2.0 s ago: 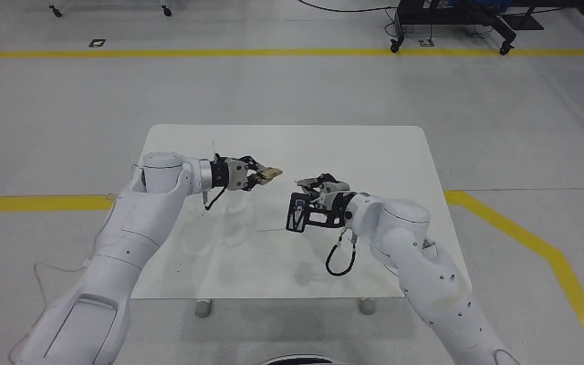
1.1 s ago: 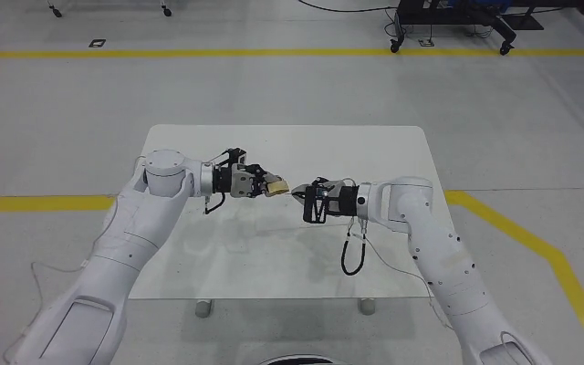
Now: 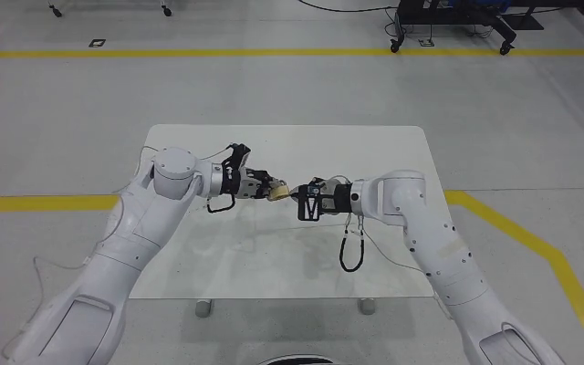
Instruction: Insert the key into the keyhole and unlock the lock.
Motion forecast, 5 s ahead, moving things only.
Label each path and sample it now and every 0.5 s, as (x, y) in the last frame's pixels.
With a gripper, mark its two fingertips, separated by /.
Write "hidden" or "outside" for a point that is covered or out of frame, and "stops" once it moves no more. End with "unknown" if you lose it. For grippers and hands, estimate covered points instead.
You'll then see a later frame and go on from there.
brass padlock: (277, 190) (275, 182) (275, 186) (275, 189) (273, 182) (270, 173) (275, 181) (278, 189) stops
small silver key: (290, 193) (290, 193) (289, 192) (287, 192) (294, 189) (303, 185) (304, 188) (291, 195) stops
robot's left gripper: (285, 186)/(285, 186) (285, 177)/(285, 176) (284, 179)/(284, 179) (286, 184)/(286, 184) (287, 186)/(287, 186) (279, 166)/(279, 165) (284, 178)/(284, 178) (285, 188)/(285, 187) stops
robot's right gripper: (291, 197)/(291, 196) (291, 195)/(291, 195) (287, 195)/(287, 195) (287, 195)/(287, 194) (287, 193)/(287, 193) (297, 183)/(297, 183) (304, 189)/(304, 189) (292, 195)/(292, 195) stops

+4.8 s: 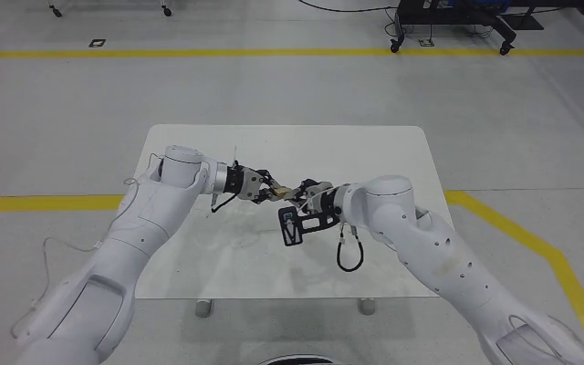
brass padlock: (279, 190) (280, 190) (280, 186) (281, 165) (285, 161) (289, 166) (287, 163) (282, 157) stops
small silver key: (288, 197) (288, 198) (289, 195) (291, 173) (295, 170) (299, 176) (297, 172) (294, 165) (291, 162) (292, 164) (294, 167)
robot's left gripper: (287, 189)/(287, 188) (288, 190)/(288, 190) (287, 189)/(287, 189) (286, 168)/(286, 167) (290, 158)/(290, 157) (293, 160)/(293, 160) (292, 160)/(292, 160) (285, 152)/(285, 152) (278, 148)/(278, 148) (281, 151)/(281, 151) (282, 154)/(282, 153)
robot's right gripper: (289, 197)/(289, 197) (289, 197)/(289, 197) (288, 199)/(287, 193) (296, 212)/(298, 166) (303, 196)/(303, 196) (299, 188)/(299, 187) (296, 188)/(296, 187) (302, 220)/(308, 163) (300, 198)/(307, 155) (295, 182)/(298, 155) (293, 170)/(294, 161)

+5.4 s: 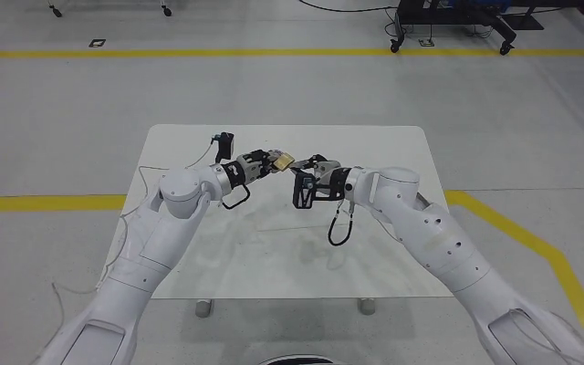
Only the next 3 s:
brass padlock: (280, 160) (281, 156) (280, 162) (281, 172) (293, 196) stops
small silver key: (293, 167) (294, 162) (290, 172) (289, 185) (299, 208) (295, 211) (295, 211)
robot's left gripper: (282, 154)/(282, 153) (280, 150)/(280, 149) (277, 148)/(277, 148) (283, 160)/(283, 160) (295, 190)/(295, 190) (272, 182)/(304, 169) (206, 144)/(240, 130)
robot's right gripper: (291, 168)/(291, 167) (294, 164)/(294, 163) (295, 165)/(295, 164) (308, 162)/(312, 147) (322, 173)/(340, 122) (322, 173)/(340, 122) (347, 148)/(373, 109)

